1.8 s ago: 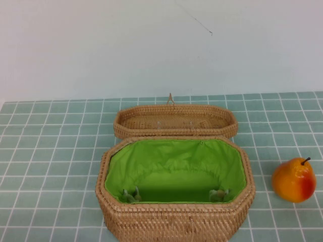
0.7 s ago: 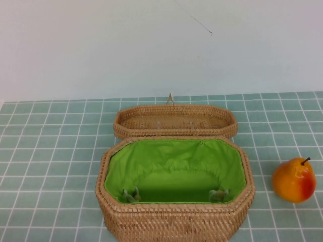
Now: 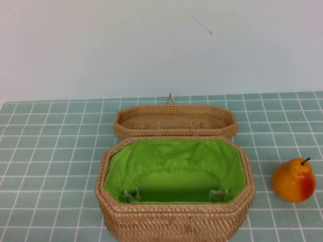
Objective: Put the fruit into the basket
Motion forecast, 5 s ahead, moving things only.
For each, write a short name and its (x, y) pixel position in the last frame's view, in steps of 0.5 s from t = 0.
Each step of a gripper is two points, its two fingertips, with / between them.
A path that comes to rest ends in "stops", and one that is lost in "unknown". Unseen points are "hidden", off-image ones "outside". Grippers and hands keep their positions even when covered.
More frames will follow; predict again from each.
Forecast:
orange-red pear: (294, 180) (294, 180) (294, 180) (294, 180) (294, 180) (291, 182) (286, 157) (253, 134) (207, 168) (193, 183) (178, 184)
black robot gripper: outside outside outside outside (311, 137)/(315, 130) (301, 151)/(305, 143) (288, 135)/(293, 126) (247, 114)/(252, 104) (196, 147)/(199, 138) (193, 156)/(197, 147) outside

